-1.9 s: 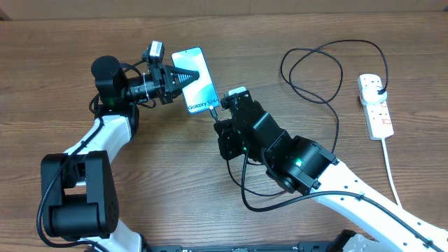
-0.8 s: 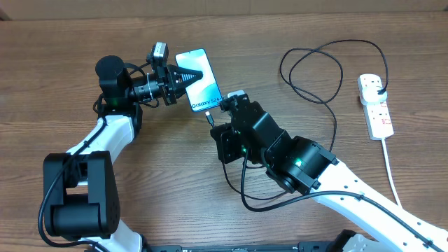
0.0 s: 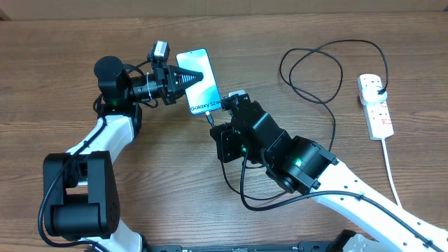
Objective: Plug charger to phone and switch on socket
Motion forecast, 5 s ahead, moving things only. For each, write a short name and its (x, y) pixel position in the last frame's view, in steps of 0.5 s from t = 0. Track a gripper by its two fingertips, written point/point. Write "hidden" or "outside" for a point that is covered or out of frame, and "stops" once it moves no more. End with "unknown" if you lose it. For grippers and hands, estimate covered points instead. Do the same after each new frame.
blue Galaxy smartphone: (199, 81) (199, 81) (198, 81) (198, 82) (199, 84) (198, 82) (206, 78) (237, 82) (238, 111) (224, 123) (225, 130)
black charger cable plug: (209, 118) (209, 118) (208, 117) (207, 117) (207, 122) (207, 121) (215, 118) (245, 123) (241, 147) (222, 155) (224, 162)
robot's left gripper: (202, 76)/(202, 76) (202, 77)/(202, 77) (202, 77)/(202, 77) (201, 76)/(201, 76) (202, 80)/(202, 80) (203, 79)/(203, 79) (214, 74)/(214, 74) (234, 78)/(234, 78) (244, 114)/(244, 114) (224, 117)/(224, 117) (225, 130)/(229, 129)
robot's right gripper: (215, 131)/(215, 131) (215, 131)/(215, 131) (214, 129)/(214, 129) (209, 128)/(209, 128) (208, 131)/(214, 129) (209, 128)/(209, 128) (208, 127)/(216, 124) (241, 107)/(277, 97) (317, 106)/(358, 108) (277, 95)/(318, 102) (272, 90)/(312, 99)

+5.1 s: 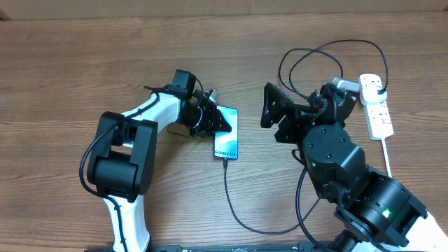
robot's left gripper: (224, 131)/(231, 129) (218, 131)/(235, 124) (213, 130)/(236, 121) (212, 129)/(236, 121) (207, 126)/(232, 119) (202, 123)/(228, 117) (201, 123)/(228, 117) (178, 128)/(210, 125) (142, 128)/(186, 132) (133, 130)/(179, 133) (70, 147)/(118, 132)
robot's right gripper: (271, 87)/(312, 96) (262, 84)/(302, 92) (262, 88)/(303, 96) (262, 90)/(303, 98) (256, 101)/(271, 103) (326, 99)/(326, 99) (402, 116)/(402, 116) (402, 112)/(402, 112) (399, 111)/(399, 111) stops

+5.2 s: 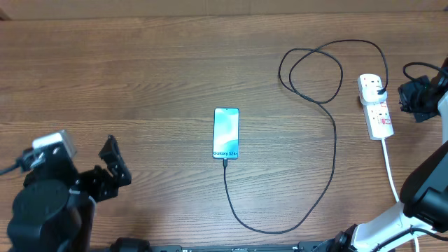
robot's left gripper: (63, 156)/(112, 140) (44, 184)/(95, 166) (55, 223)/(104, 202) (58, 234)/(107, 213) (58, 234)/(107, 213) (58, 234)/(107, 213) (58, 234)/(107, 213) outside/(98, 238) outside outside (38, 248)/(79, 225)
robot's right gripper: (403, 102)/(403, 102) (389, 105)/(389, 106) (383, 106)/(383, 106) (377, 108)/(377, 108) (380, 105)/(380, 105) (386, 103)/(386, 103) (378, 108)/(378, 108) (397, 91)/(397, 91) outside outside outside

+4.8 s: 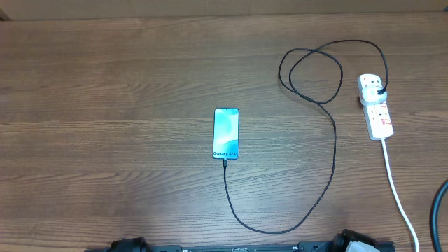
robot's left gripper: outside/(87, 251) (60, 184)/(96, 163) (101, 153)/(131, 141) (107, 153)/(141, 145) (107, 153)/(141, 145) (105, 153)/(140, 145) (103, 154)/(138, 145) stops

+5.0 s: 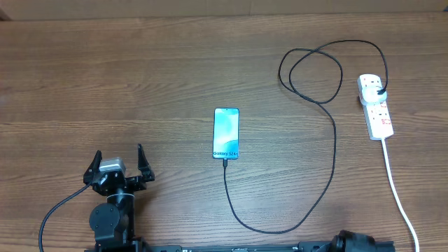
robot's right gripper: outside outside outside (375, 143)/(417, 143) (342, 132)/(378, 131) (334, 134)/(368, 134) (329, 138)/(361, 142) (329, 138)/(362, 142) (329, 138)/(362, 142) stops

